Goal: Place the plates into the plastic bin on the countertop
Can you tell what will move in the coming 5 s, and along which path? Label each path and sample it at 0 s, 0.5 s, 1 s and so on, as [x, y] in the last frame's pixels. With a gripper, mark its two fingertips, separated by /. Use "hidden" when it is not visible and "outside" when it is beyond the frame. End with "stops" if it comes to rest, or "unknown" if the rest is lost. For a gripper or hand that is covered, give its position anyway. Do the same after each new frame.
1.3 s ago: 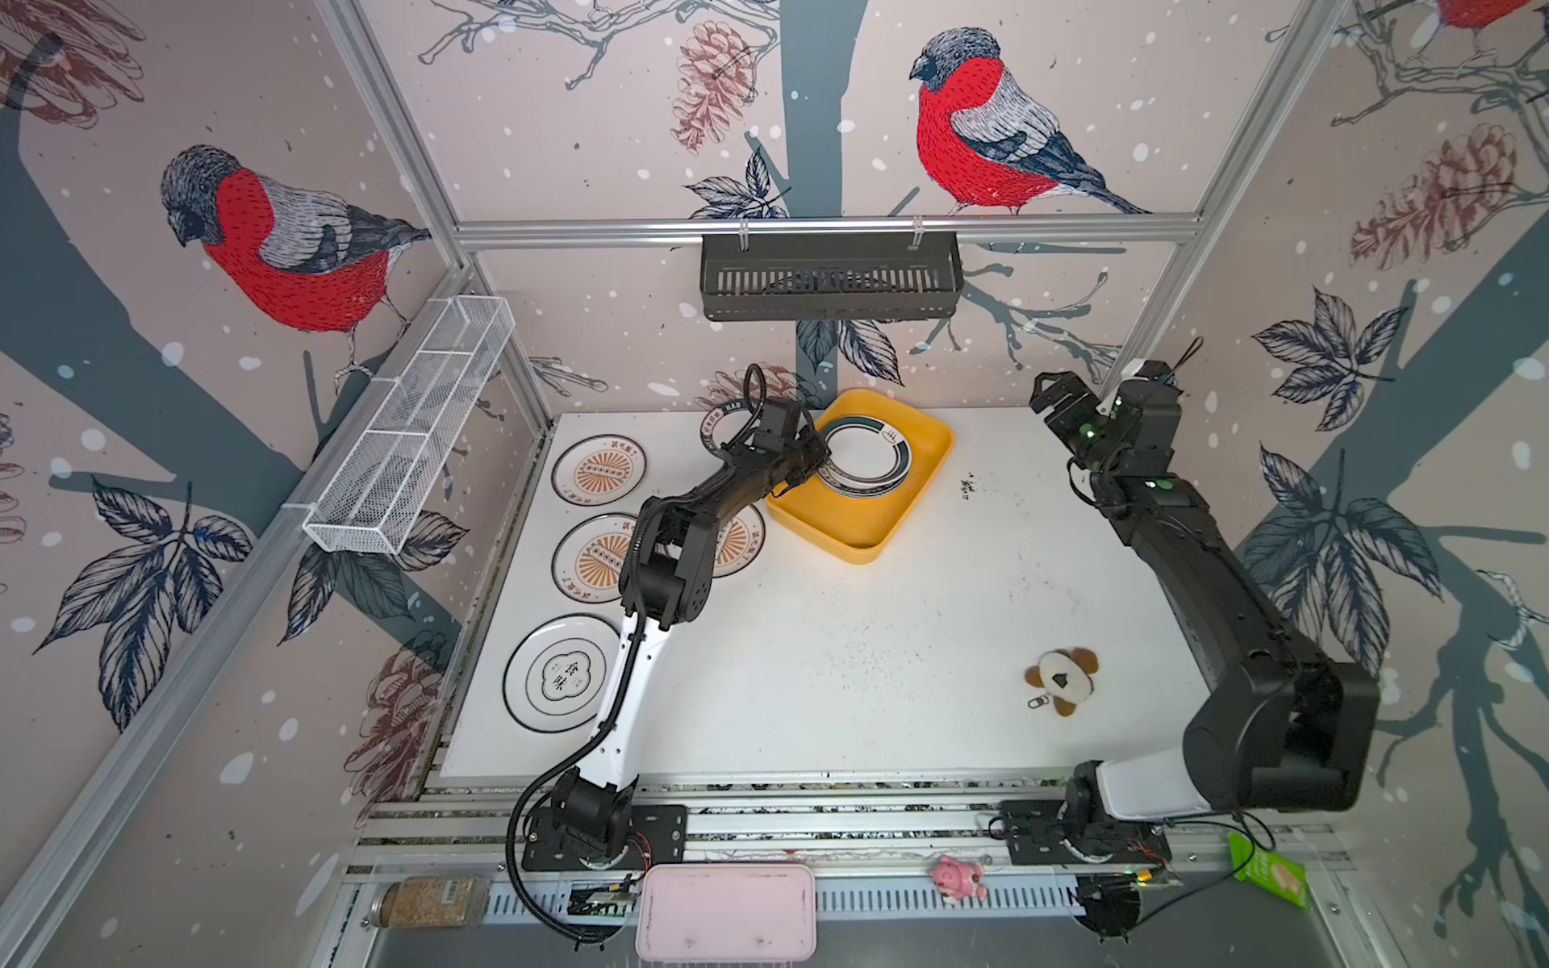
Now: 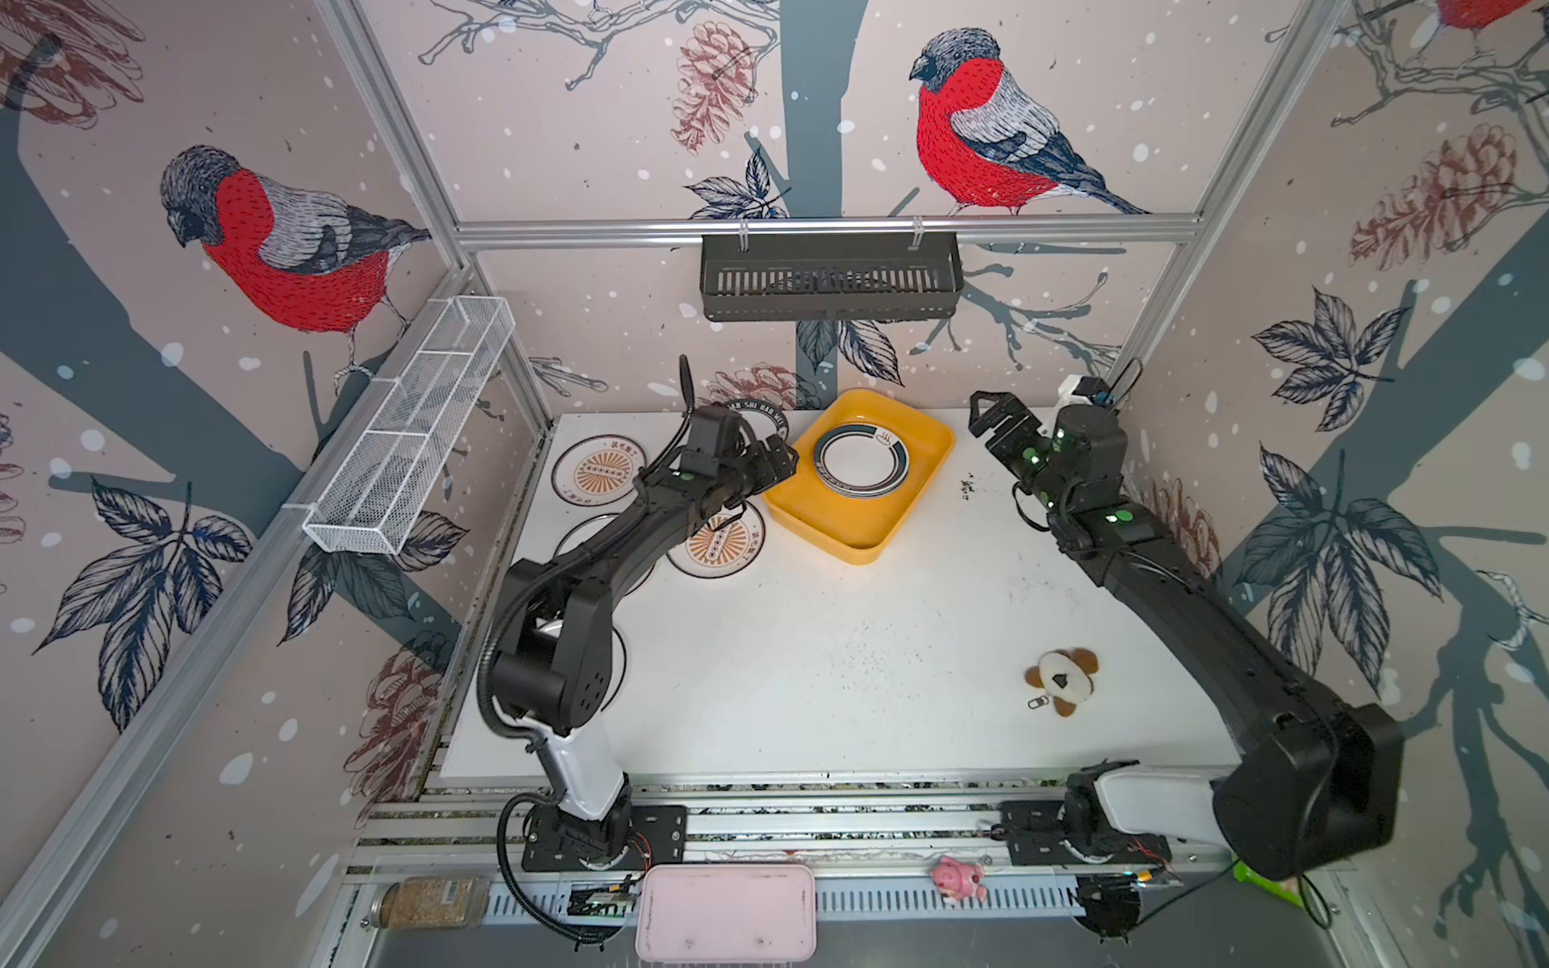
orange sunburst plate: [714, 535] [714, 535] [714, 535] [714, 535] [714, 535] [717, 533] [717, 524] [713, 489] [730, 479] [750, 481] [779, 475]
robot's left gripper: [756, 478]/[796, 454] [665, 559]/[705, 526] [669, 589]/[697, 552] [679, 581]/[696, 555] [684, 576]/[695, 557] [686, 570]/[691, 559] [687, 555]/[688, 553] [672, 518]/[673, 516] [689, 511]/[690, 509] [715, 513]/[716, 511] [717, 505]/[719, 500]
robot's right gripper: [974, 395]/[1007, 431] [895, 433]/[933, 464] [889, 430]/[929, 462] [905, 414]/[944, 449] [913, 410]/[952, 447] [930, 417]/[968, 456] [940, 425]/[977, 463] [898, 448]/[937, 480] [823, 479]/[861, 501] [801, 486]/[823, 498] [812, 480]/[813, 481]

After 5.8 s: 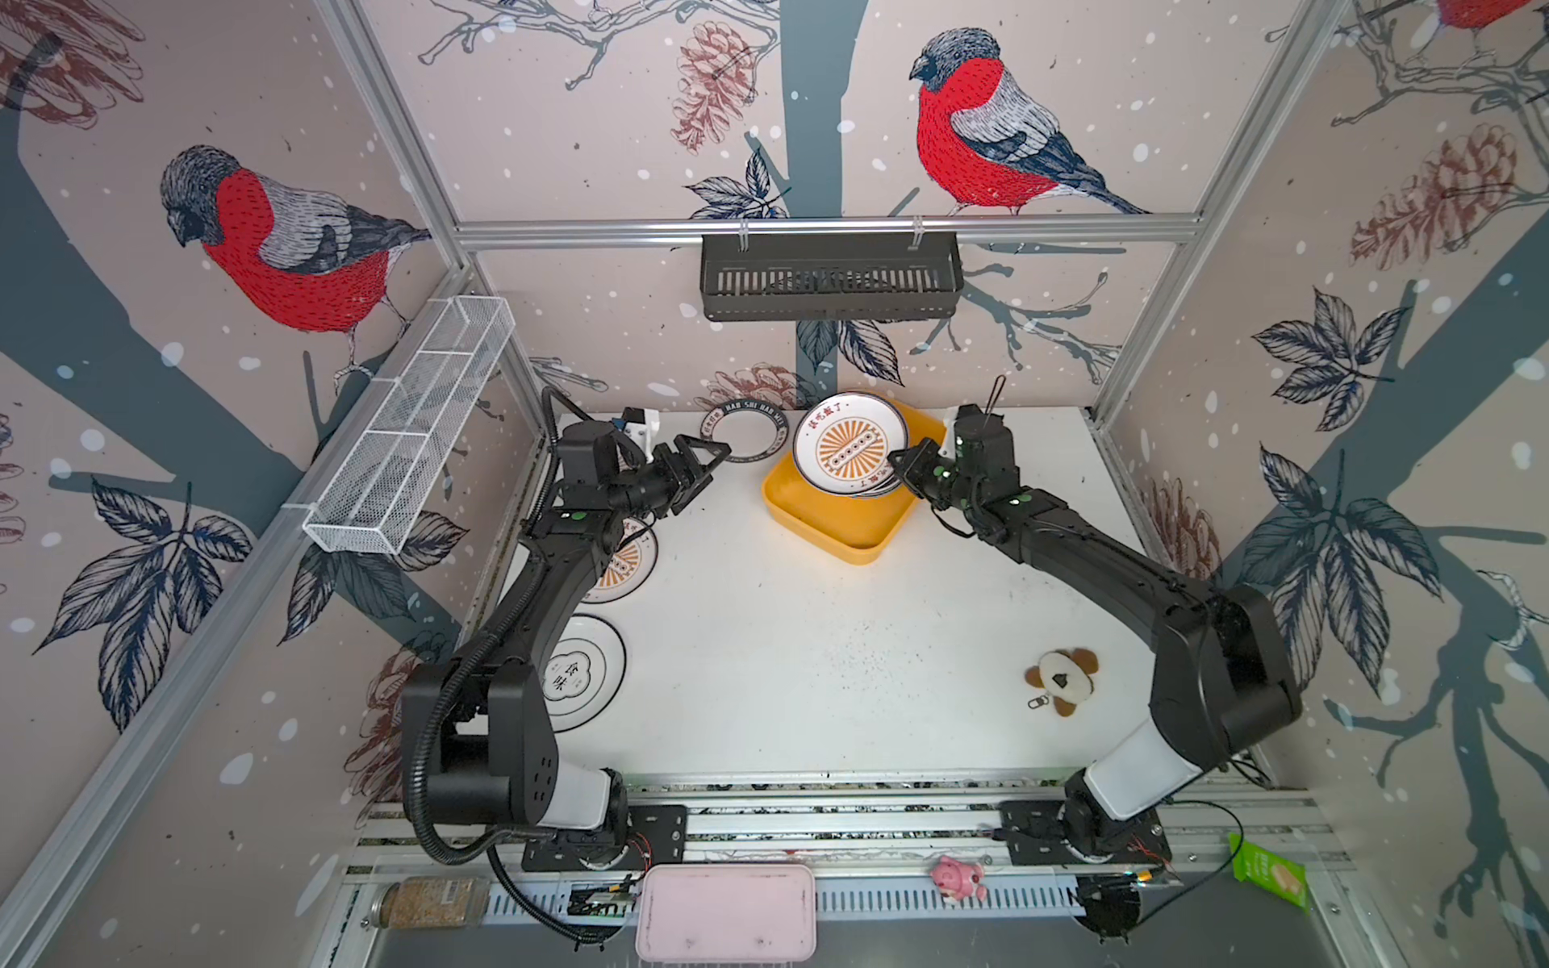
robot's left gripper: [712, 473]/[729, 448] [722, 445]/[741, 418] [735, 425]/[754, 397] [738, 424]/[759, 391] [721, 449]/[742, 413] [709, 456]/[730, 420] [700, 460]/[725, 426] [707, 459]/[730, 430] [720, 453]/[724, 445] [721, 456]/[722, 454] [693, 443]/[694, 441]
robot's right gripper: [889, 453]/[889, 454] [909, 439]/[909, 439] [906, 451]/[907, 452] [897, 449]/[898, 450] [893, 448]/[903, 458] [875, 450]/[899, 467] [871, 448]/[901, 467] [883, 409]/[917, 431] [891, 398]/[924, 422] [895, 404]/[930, 430] [852, 412]/[891, 433]

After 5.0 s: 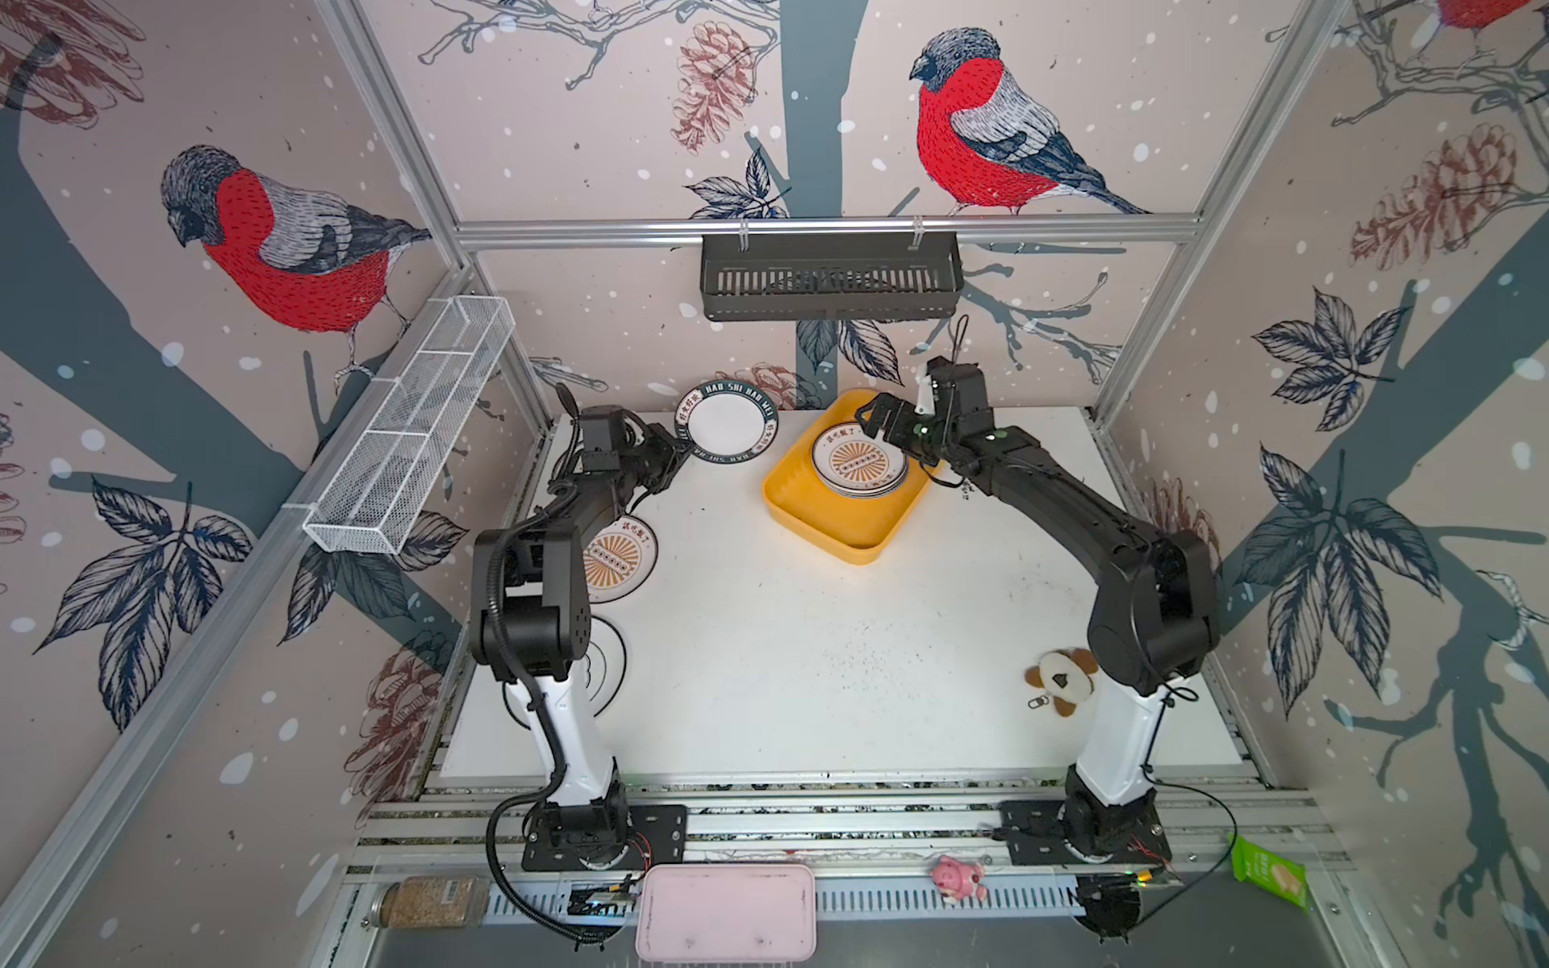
white plate with lettered green rim: [726, 421] [738, 433] [741, 438] [760, 441] [808, 443] [863, 445] [864, 449] stops
robot's left gripper: [693, 445]/[694, 442] [696, 458]/[697, 456] [699, 468]/[700, 466] [694, 479]/[705, 458] [682, 477]/[704, 448] [673, 480]/[698, 448] [668, 474]/[694, 439] [670, 468]/[696, 433] [672, 469]/[697, 433] [668, 493]/[693, 457] [608, 527]/[641, 490]
robot's right gripper: [858, 410]/[897, 432] [789, 444]/[823, 454] [782, 471]/[792, 475] [789, 467]/[790, 467] [845, 460]/[846, 460] [897, 460]/[898, 461] [893, 460]/[893, 461] [887, 461]/[888, 463] [879, 460]/[885, 469] [868, 459]/[886, 478] [867, 453]/[892, 476]

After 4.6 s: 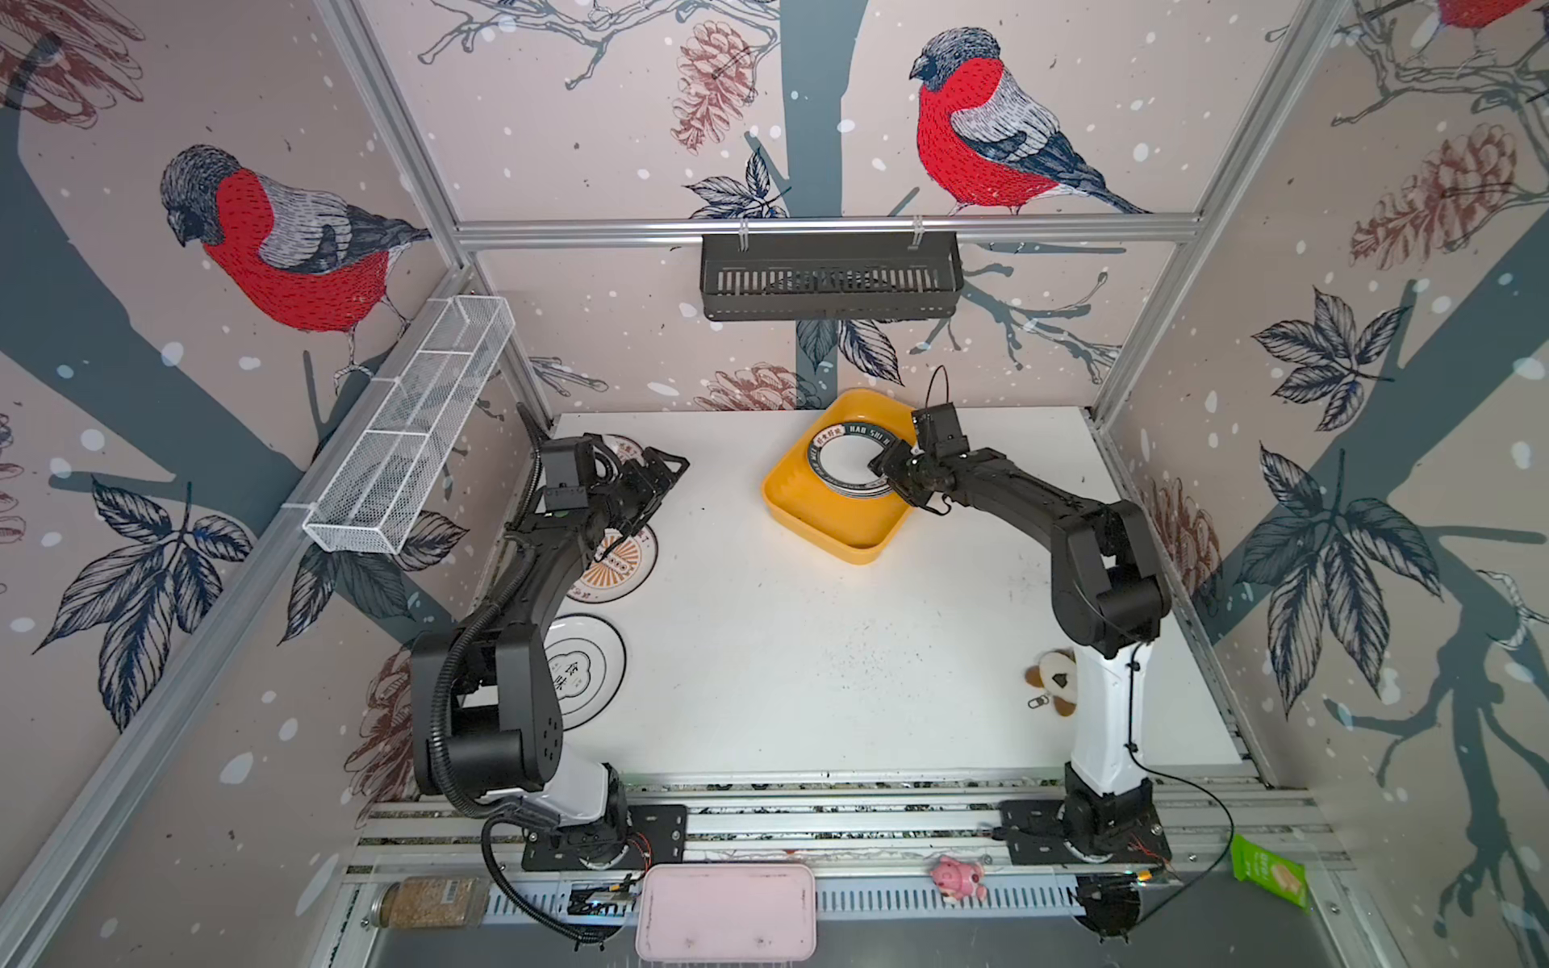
orange sunburst plate: [605, 557] [605, 557] [605, 557] [606, 557] [623, 550] [653, 537] [667, 529] [672, 514] [692, 502] [729, 498] [754, 492]
robot's left gripper: [659, 498]/[686, 462] [589, 543]/[625, 504] [533, 586]/[573, 546] [542, 600]/[577, 563] [577, 574]/[602, 546] [617, 563]/[629, 550] [633, 557]/[634, 555] [627, 529]/[628, 527] [639, 518]/[641, 516] [687, 516]/[688, 514] [702, 502]/[703, 500]
robot's right gripper: [870, 460]/[890, 479] [859, 446]/[888, 470] [852, 430]/[889, 457] [866, 426]/[904, 454] [881, 437]/[918, 467] [897, 432]/[932, 464] [904, 427]/[938, 460] [896, 441]/[931, 473] [864, 476]/[901, 503] [789, 510]/[822, 525] [794, 510]/[802, 513]

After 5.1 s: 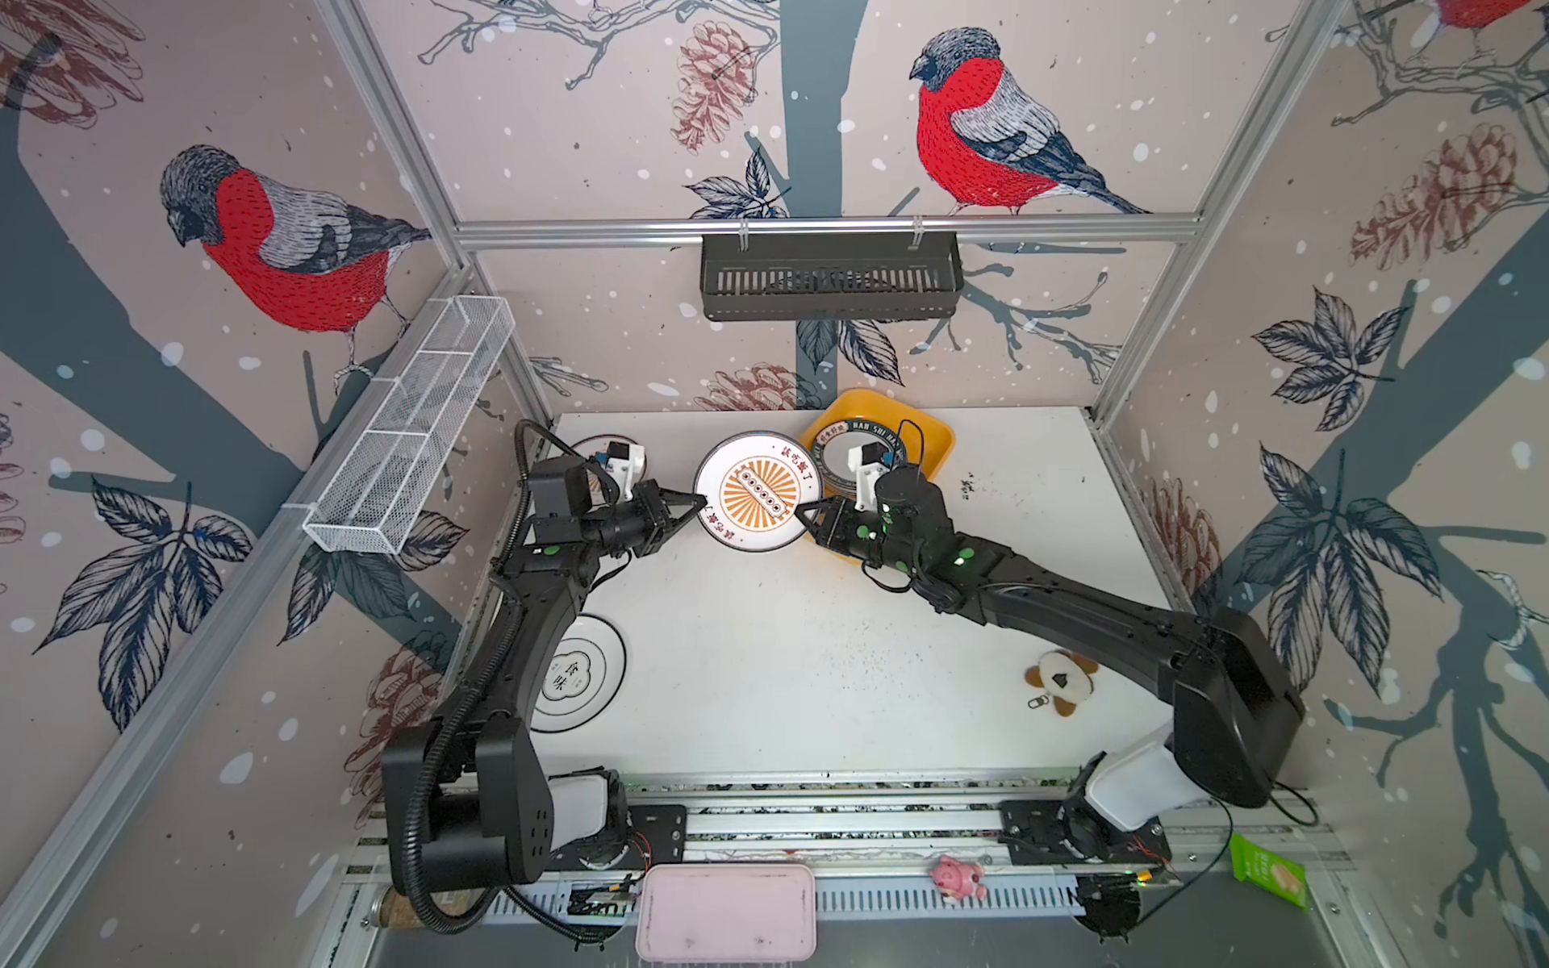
orange sunburst plate: [758, 491] [790, 473] [835, 442] [854, 432] [865, 435] [870, 438] [860, 444] stops
robot's left gripper: [703, 501]/[704, 500] [699, 498]/[714, 478] [694, 473]/[718, 450] [707, 448]/[735, 426] [705, 412]/[739, 398] [697, 431]/[737, 428] [693, 455]/[734, 454] [694, 459]/[735, 458] [693, 462]/[734, 461] [685, 463]/[725, 460] [673, 462]/[713, 456]
robot's right gripper: [797, 507]/[802, 510] [829, 487]/[830, 487] [874, 454]/[875, 455] [889, 446]/[890, 447] [899, 448]/[899, 450] [906, 451]/[907, 453] [892, 455]/[893, 456] [891, 456]/[892, 458] [885, 458]/[886, 460] [885, 456]/[891, 466] [886, 438]/[902, 461]

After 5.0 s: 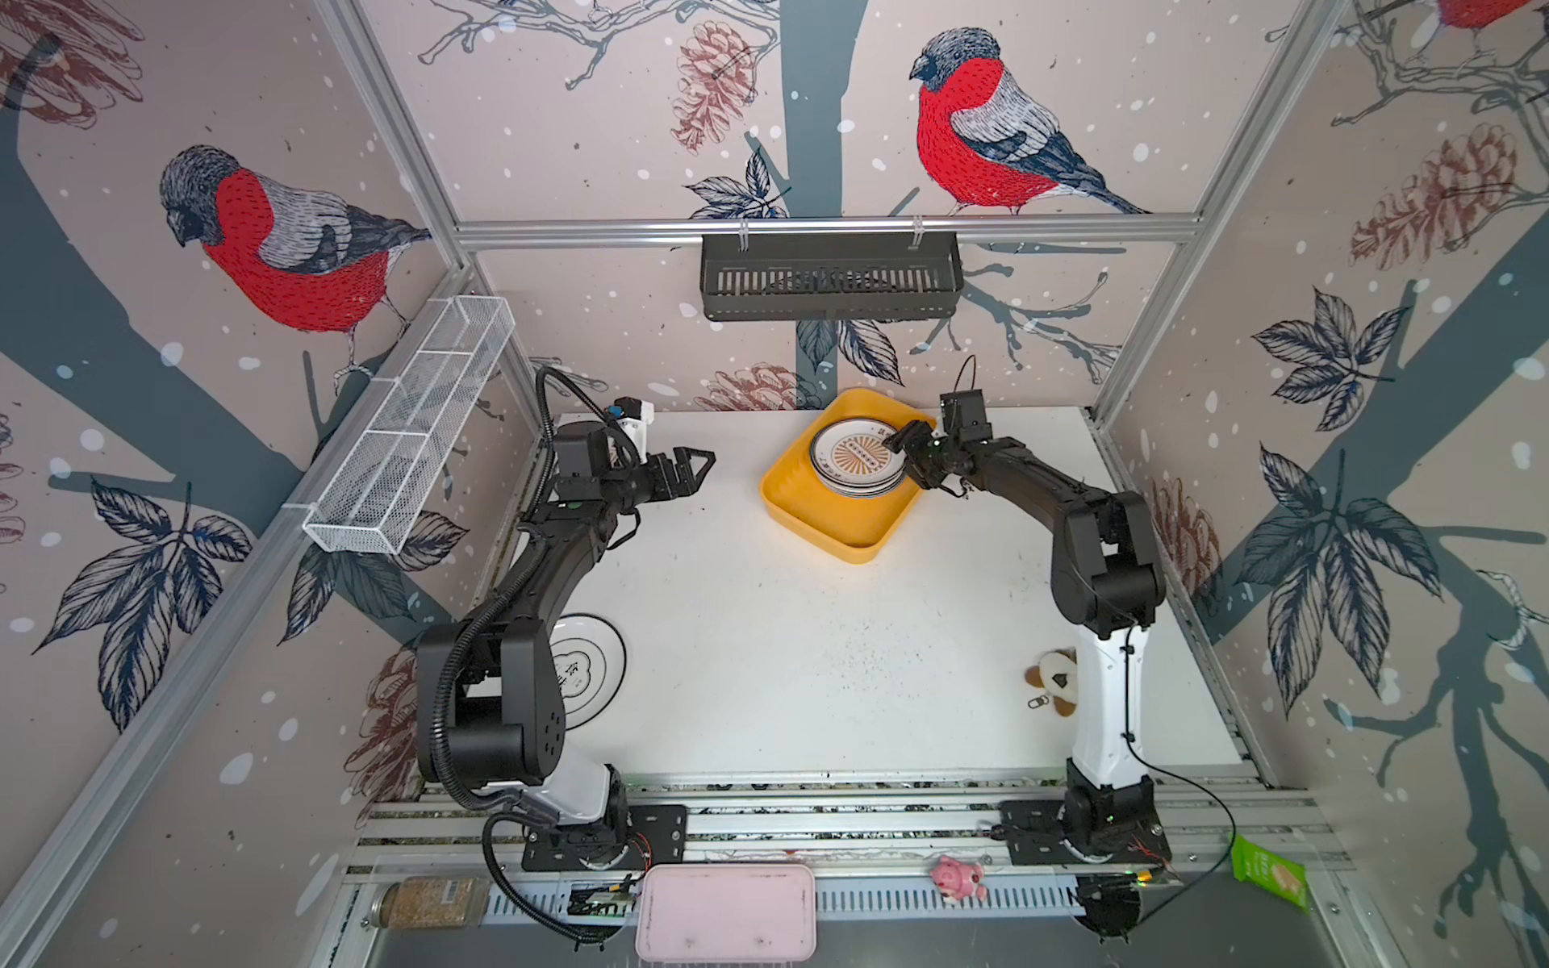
orange sunburst plate: [598, 469] [598, 469] [598, 469] [598, 469] [598, 469] [598, 469] [598, 469] [598, 466] [603, 462] [618, 445] [660, 409]
robot's left gripper: [673, 462]/[713, 456] [659, 468]/[700, 458] [617, 478]/[664, 459] [612, 479]/[659, 459] [607, 502]/[635, 462] [618, 509]/[628, 466] [619, 512]/[619, 472] [618, 497]/[614, 476] [617, 492]/[616, 489] [628, 482]/[628, 479] [662, 450]/[662, 447]
robot's right gripper: [886, 438]/[902, 461] [889, 424]/[912, 453] [875, 403]/[910, 433] [868, 392]/[907, 414] [873, 383]/[910, 397] [888, 355]/[916, 370] [915, 341]/[943, 358] [927, 341]/[954, 360] [933, 350]/[960, 370] [938, 359]/[965, 381] [924, 376]/[952, 396]

